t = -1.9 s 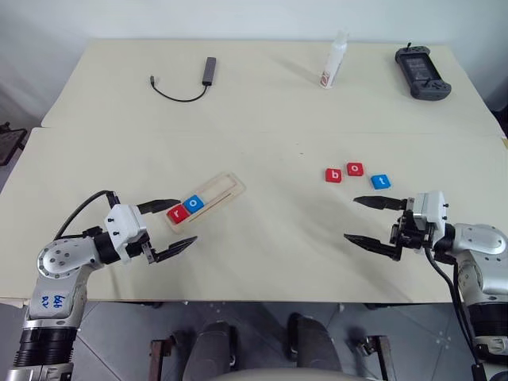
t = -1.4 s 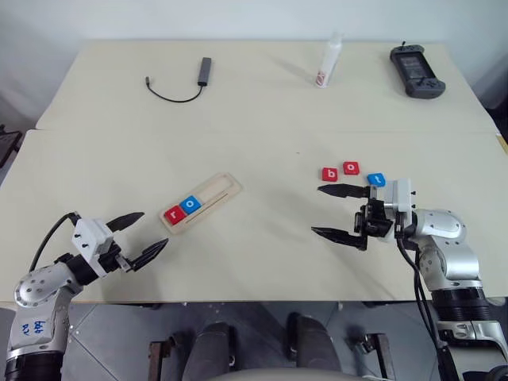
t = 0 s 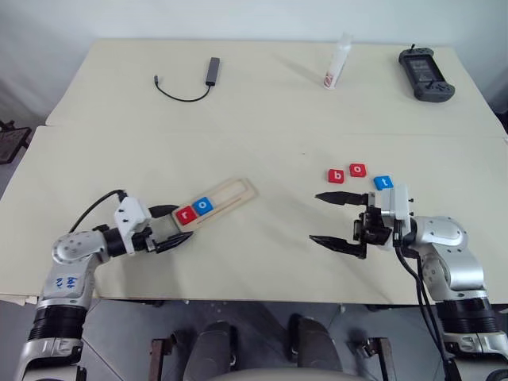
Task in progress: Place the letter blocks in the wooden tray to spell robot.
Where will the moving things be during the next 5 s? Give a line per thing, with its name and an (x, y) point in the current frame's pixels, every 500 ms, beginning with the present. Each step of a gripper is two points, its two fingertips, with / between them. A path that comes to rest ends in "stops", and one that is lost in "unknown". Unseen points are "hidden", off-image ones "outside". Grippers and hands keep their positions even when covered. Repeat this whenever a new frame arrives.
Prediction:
wooden tray: (214, 206) (284, 224) (299, 236) (298, 235) (297, 235) stops
red letter r block: (187, 215) (254, 222) (268, 231) (267, 231) (266, 231) stops
blue letter o block: (202, 206) (272, 221) (287, 232) (285, 232) (284, 232) stops
red letter b block: (336, 176) (337, 176) (341, 177) (339, 177) (338, 176) (335, 176) (332, 175) (331, 173) (339, 186) (377, 225) (379, 229)
left gripper: (179, 207)/(194, 233) (251, 209)/(253, 240) (260, 212)/(261, 248) (244, 207)/(250, 243) (228, 202)/(239, 238) (222, 201)/(235, 237) (223, 203)/(235, 238) (224, 203)/(237, 240) (232, 203)/(243, 241) (243, 201)/(251, 241) (242, 202)/(250, 242)
right gripper: (315, 196)/(309, 237) (375, 218)/(364, 256) (393, 229)/(375, 263) (393, 203)/(371, 229) (392, 177)/(367, 195) (383, 168)/(357, 182) (356, 171)/(331, 183) (338, 171)/(321, 179) (344, 183)/(332, 191) (384, 220)/(370, 231) (392, 215)/(373, 242)

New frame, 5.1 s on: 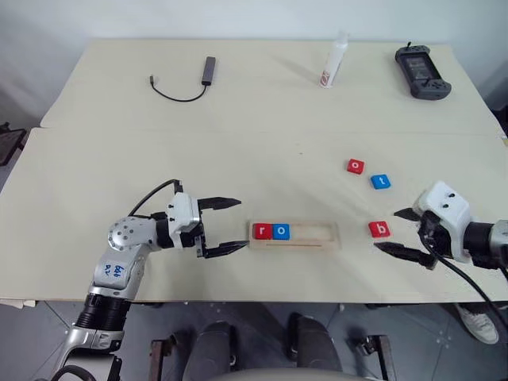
red letter b block: (379, 229) (382, 230) (373, 228) (322, 228) (305, 230) (303, 234) (300, 233) (295, 233) stops
left gripper: (241, 202)/(249, 242) (245, 207)/(252, 249) (241, 209)/(250, 250) (243, 211)/(252, 252) (240, 212)/(251, 253) (240, 210)/(251, 251) (239, 210)/(250, 251) (238, 211)/(250, 252) (239, 209)/(251, 249) (239, 209)/(250, 249) (235, 207)/(247, 246)
right gripper: (394, 214)/(374, 244) (376, 213)/(376, 248) (373, 218)/(374, 237) (322, 219)/(322, 237) (307, 217)/(307, 238) (314, 209)/(313, 235) (312, 230)/(311, 233) (305, 230)/(304, 233) (307, 237)/(306, 241) (295, 238)/(294, 241) (319, 230)/(317, 235)

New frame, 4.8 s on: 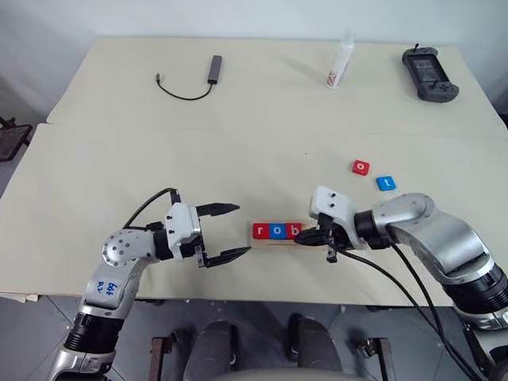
red letter o block: (361, 167) (362, 168) (360, 167) (359, 167) (358, 167) (356, 169) (354, 171) (361, 187) (375, 223) (369, 235) (369, 235)
left gripper: (240, 207)/(252, 247) (229, 206)/(240, 245) (225, 202)/(236, 240) (227, 200)/(239, 238) (230, 200)/(243, 237) (229, 200)/(242, 237) (227, 200)/(241, 237) (233, 202)/(246, 240) (250, 207)/(260, 247) (253, 209)/(262, 250) (252, 212)/(260, 254)
right gripper: (295, 237)/(294, 240) (356, 218)/(352, 228) (438, 222)/(404, 242) (413, 191)/(383, 207) (397, 170)/(368, 182) (381, 170)/(358, 175) (366, 169)/(348, 169) (364, 183)/(348, 179) (377, 218)/(360, 213) (384, 212)/(363, 225) (378, 210)/(369, 240)

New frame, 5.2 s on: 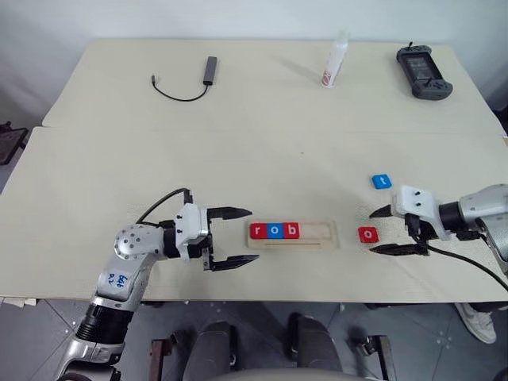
red letter o block: (368, 235) (351, 226) (317, 227) (310, 231) (310, 231) (308, 231) stops
blue letter t block: (382, 182) hidden (383, 182) (383, 182) (383, 183) (382, 182) (382, 183) (381, 184) (385, 184) (371, 214) (365, 227)
left gripper: (252, 213)/(260, 256) (245, 214)/(254, 256) (241, 213)/(253, 254) (238, 214)/(252, 254) (237, 210)/(251, 251) (236, 198)/(248, 235) (239, 200)/(252, 238) (241, 202)/(256, 241) (247, 206)/(261, 245) stops
right gripper: (369, 217)/(369, 249) (350, 215)/(351, 235) (316, 217)/(316, 236) (308, 212)/(310, 245) (358, 195)/(345, 225) (441, 214)/(403, 225) (421, 202)/(391, 211) (401, 190)/(379, 197) (389, 180)/(374, 186) (375, 211)/(360, 214) (376, 220)/(357, 231)

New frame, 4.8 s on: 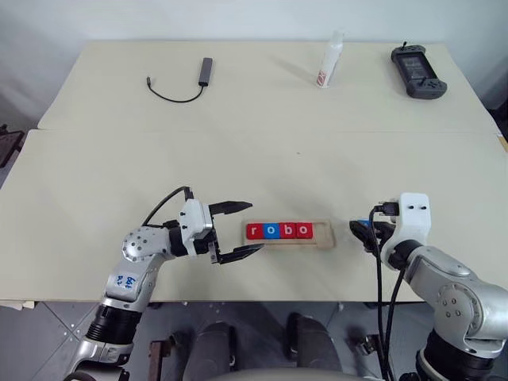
blue letter t block: (364, 226) (365, 228) (366, 225) (342, 223) (324, 228) (329, 230) (332, 230) (331, 231) (328, 231) stops
left gripper: (253, 205)/(264, 244) (247, 204)/(260, 243) (246, 207)/(260, 247) (246, 211)/(258, 252) (244, 213)/(257, 254) (245, 211)/(258, 252) (245, 210)/(258, 251) (245, 208)/(258, 250) (245, 207)/(258, 248) (244, 207)/(257, 248) (240, 210)/(253, 250)
right gripper: (371, 222)/(349, 223) (384, 217)/(368, 244) (372, 216)/(365, 236) (342, 214)/(341, 233) (324, 219)/(325, 238) (328, 222)/(329, 239) (334, 215)/(334, 241) (343, 214)/(342, 236) (341, 224)/(340, 230) (339, 223)/(338, 227) (352, 217)/(349, 229)

